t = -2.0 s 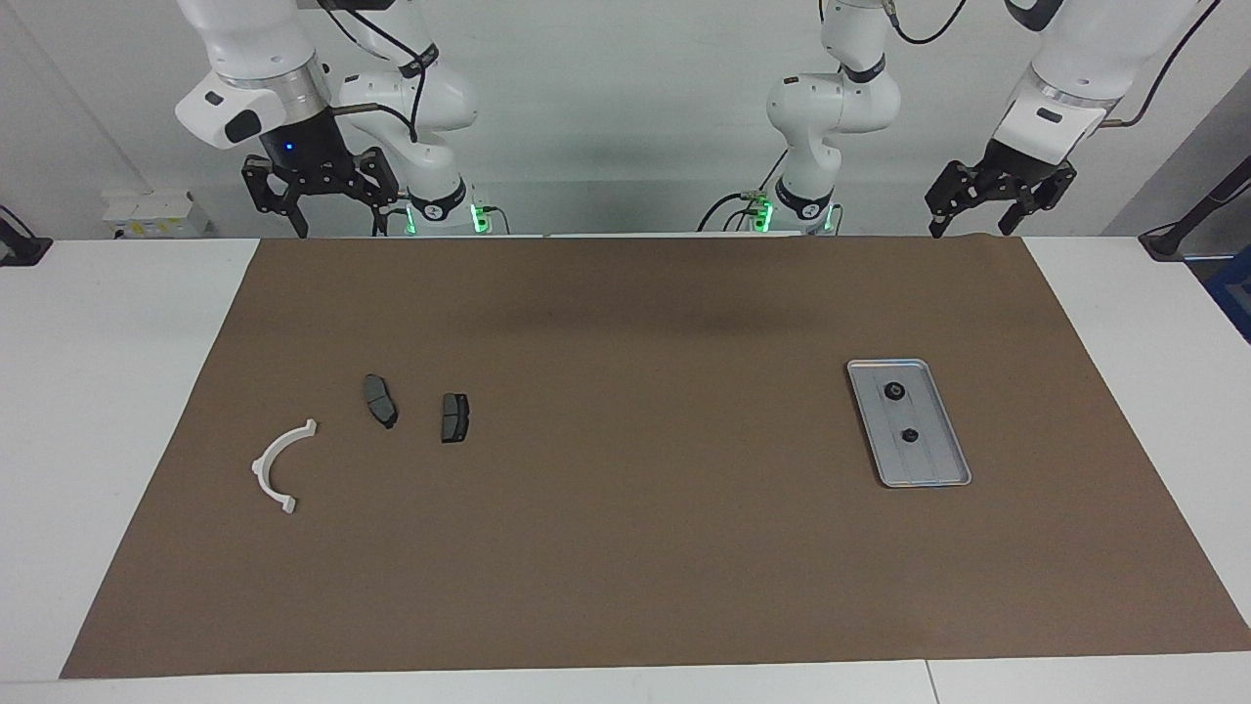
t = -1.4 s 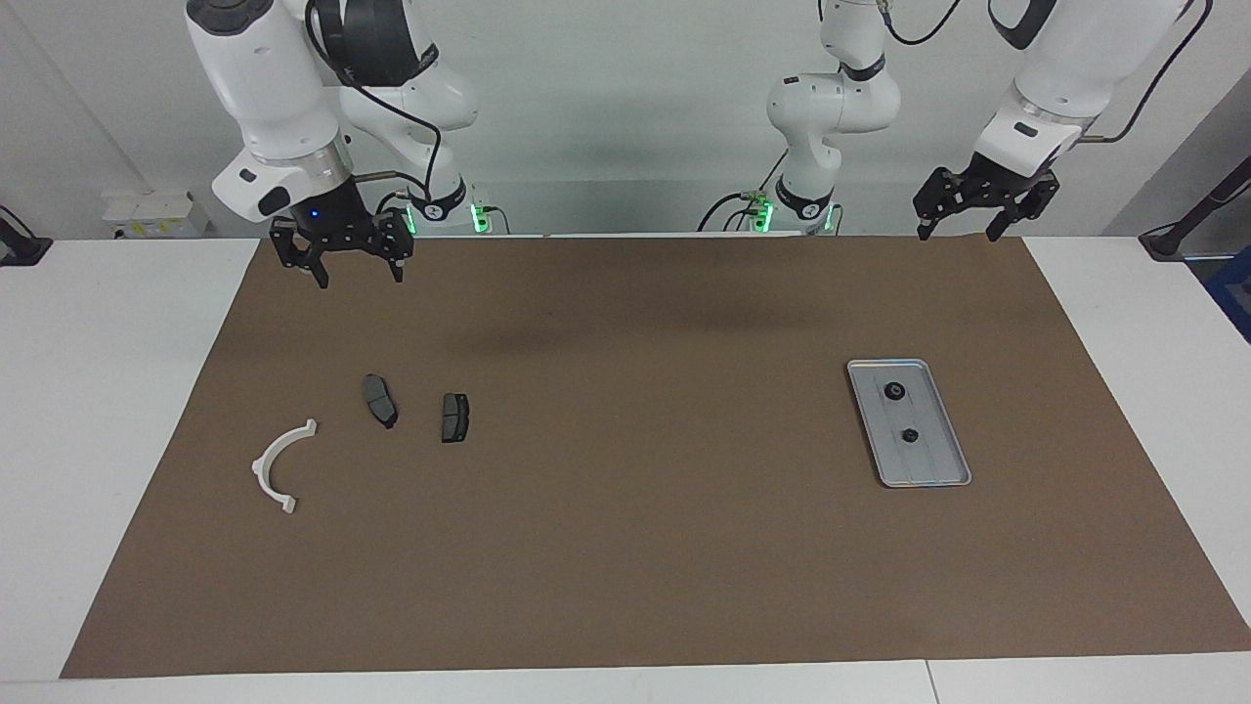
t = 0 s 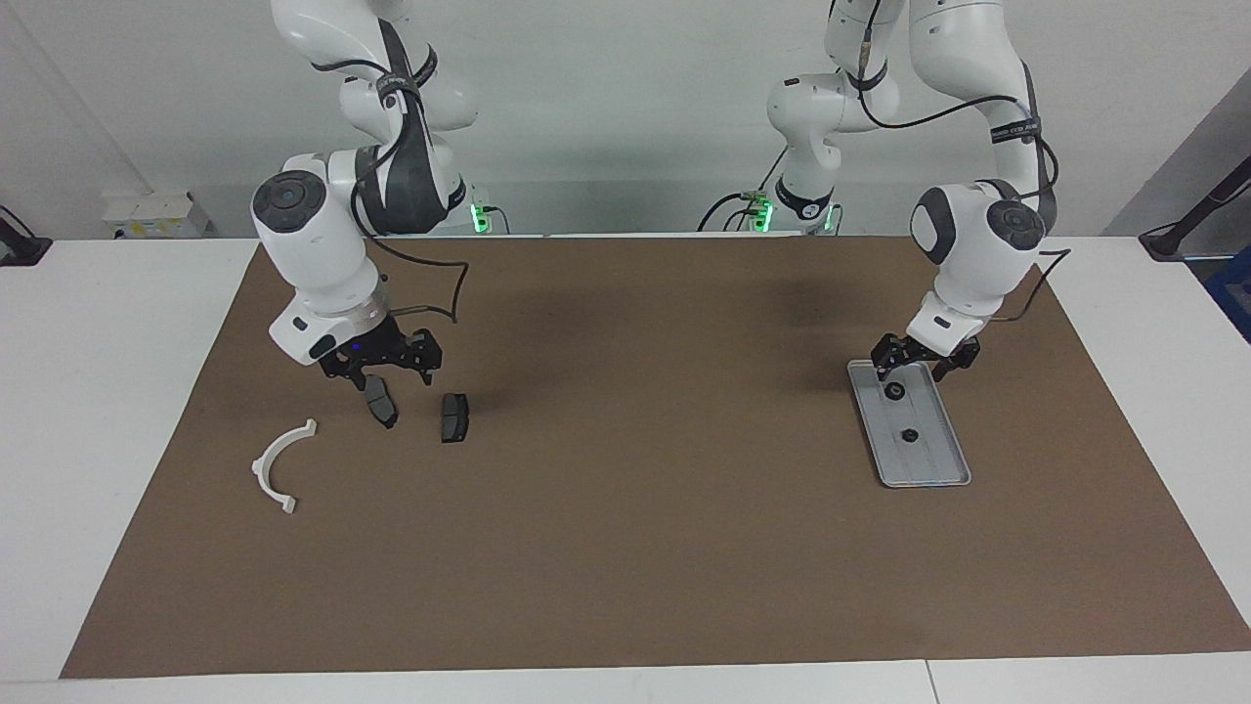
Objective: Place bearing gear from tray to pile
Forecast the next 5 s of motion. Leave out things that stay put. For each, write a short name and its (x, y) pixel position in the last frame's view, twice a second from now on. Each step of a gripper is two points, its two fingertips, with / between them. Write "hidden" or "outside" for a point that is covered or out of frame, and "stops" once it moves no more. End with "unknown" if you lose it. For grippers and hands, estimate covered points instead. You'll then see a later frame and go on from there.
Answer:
larger black bearing gear: (893, 391) (893, 391) (893, 391) (861, 387) (790, 378) (702, 379) (657, 397) stops
robot's left gripper: (882, 379)/(933, 378) (873, 383)/(922, 383) (868, 389)/(915, 389) (887, 392)/(906, 392) (860, 378)/(880, 376) (671, 374)/(689, 367) (650, 404)/(667, 396) (651, 406)/(668, 398) (650, 407)/(667, 400) (649, 409)/(668, 401) (698, 409)/(745, 389)
robot's right gripper: (369, 389)/(429, 384) (369, 389)/(430, 384) (369, 389)/(430, 384) (371, 388)/(431, 385) (371, 388)/(431, 385) (368, 388)/(428, 385) (366, 388)/(426, 385) (364, 388)/(425, 386) (375, 385)/(435, 386) (420, 376)/(479, 380) (461, 369)/(517, 378)

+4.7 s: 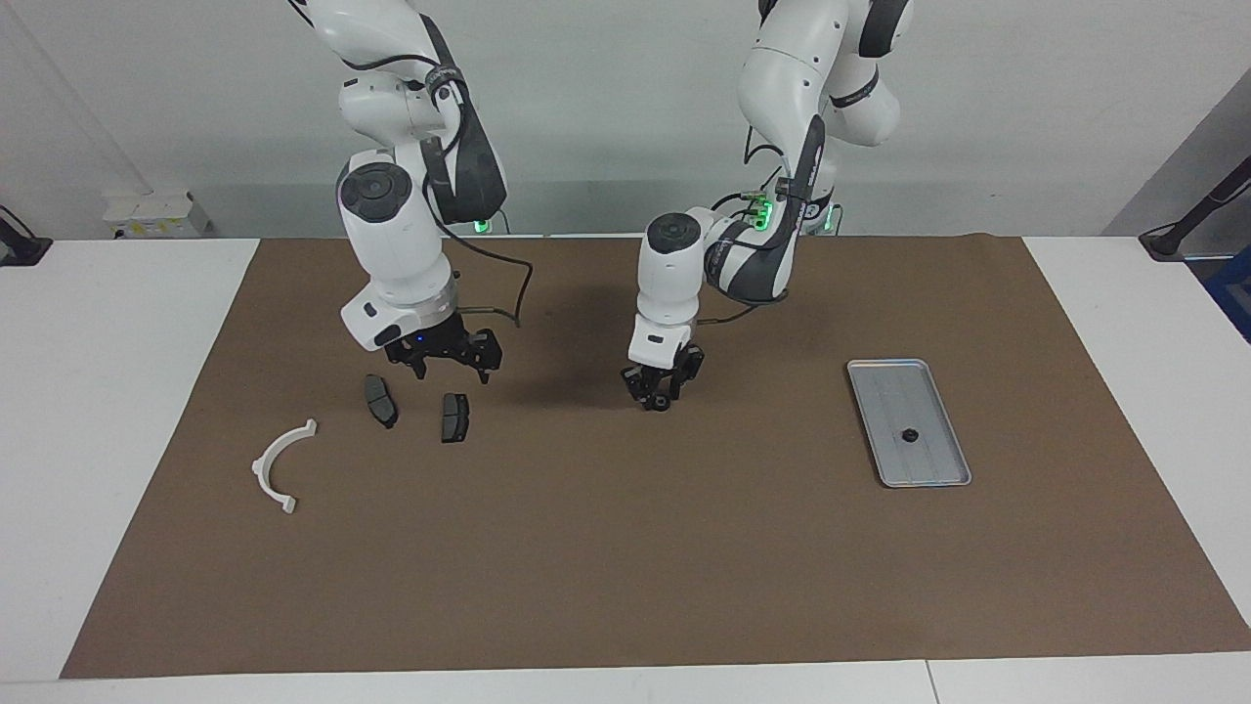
larger black bearing gear: (661, 403) (661, 403) (661, 403) (661, 403) (661, 403) (659, 402) (653, 402) (603, 410) (434, 436) (351, 468) (345, 495)
smaller black bearing gear: (909, 434) (909, 434) (909, 434) (909, 434) (909, 434) (908, 434) (906, 434) (909, 431) (832, 400) (703, 398) (653, 409)
robot's left gripper: (646, 413)/(679, 399) (792, 383)/(844, 368) (941, 390)/(996, 383) (914, 425)/(965, 419) (899, 431)/(949, 425) (891, 429)/(939, 425) (901, 433)/(918, 432) (903, 431)/(916, 430) (838, 399)/(852, 396) (642, 391)/(655, 387) (645, 412)/(657, 408)
robot's right gripper: (432, 374)/(490, 378) (507, 369)/(561, 380) (594, 355)/(645, 368) (634, 381)/(682, 397) (631, 393)/(678, 409) (637, 396)/(673, 409) (646, 400)/(663, 407) (584, 411)/(604, 417) (385, 439)/(410, 437) (322, 475)/(345, 471) (336, 503)/(359, 499)

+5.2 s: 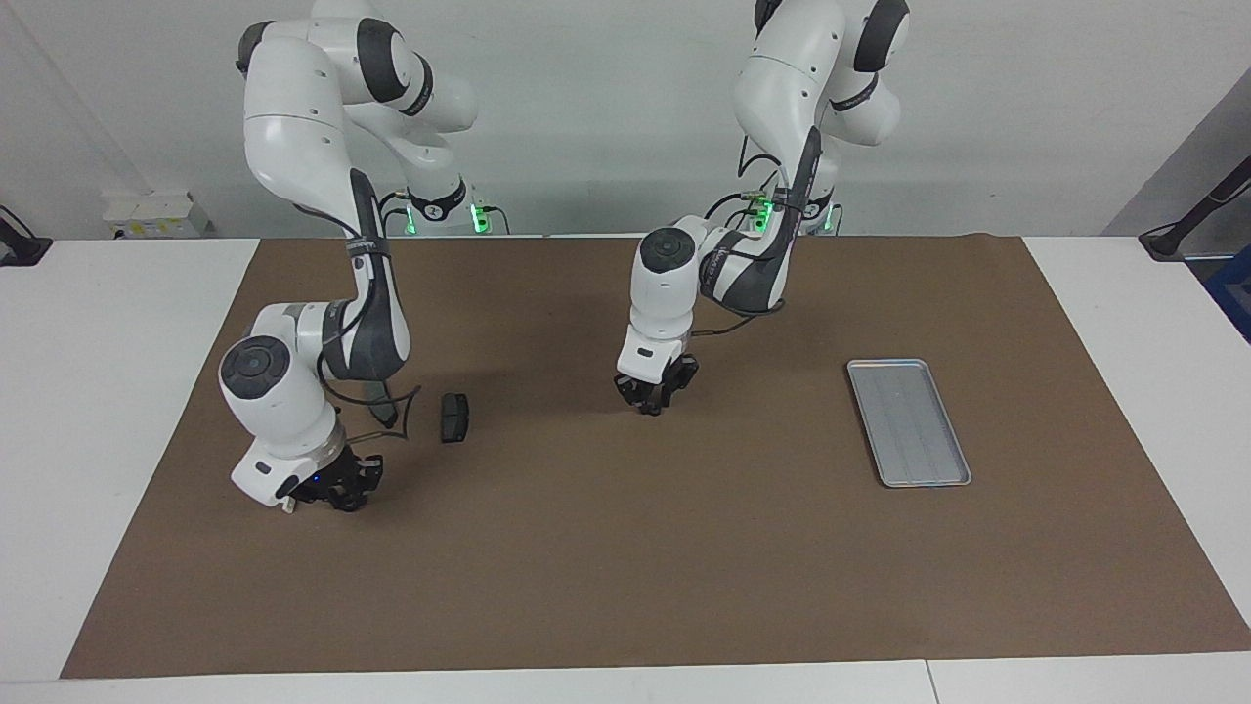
smaller black bearing gear: (653, 409) (653, 409) (653, 409) (653, 409) (653, 409) (653, 409) (650, 410) (645, 411) (616, 416) (450, 466) (411, 498)
robot's left gripper: (644, 413)/(660, 407) (694, 395)/(745, 376) (998, 301)/(1055, 281) (973, 263)/(1035, 249) (980, 259)/(1042, 246) (965, 254)/(1028, 243) (956, 250)/(1020, 241) (930, 249)/(994, 246) stops
robot's right gripper: (338, 504)/(360, 500) (346, 484)/(402, 476) (515, 388)/(573, 399) (607, 363)/(659, 381) (635, 392)/(682, 410) (632, 400)/(675, 417) (637, 411)/(658, 420) (641, 415)/(652, 419) (591, 422)/(604, 426) (430, 471)/(445, 471) (405, 507)/(420, 505)

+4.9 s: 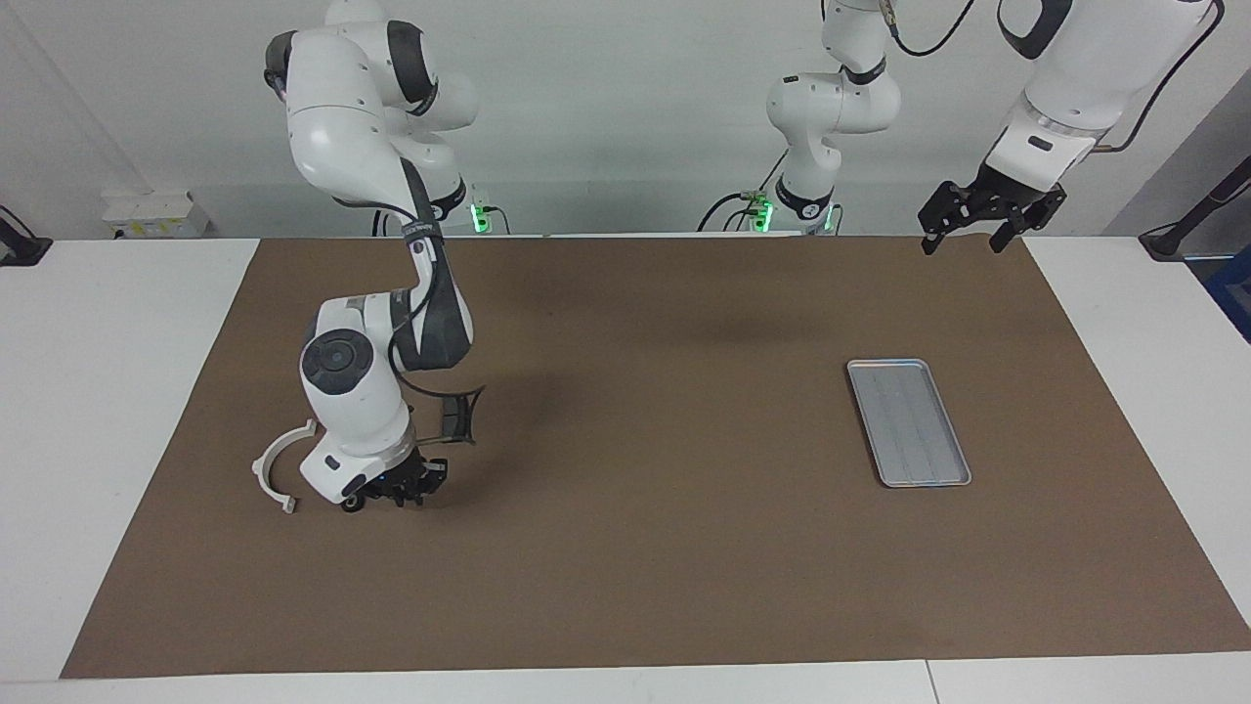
robot's right gripper: (403, 505)/(418, 503) (405, 509)/(420, 508) (384, 506)/(442, 500) (375, 504)/(436, 498) (346, 417)/(413, 414) (312, 237)/(386, 236) (321, 213)/(393, 210) (325, 205)/(395, 202) (326, 205)/(396, 202) (325, 206)/(395, 203) (315, 212)/(386, 210)

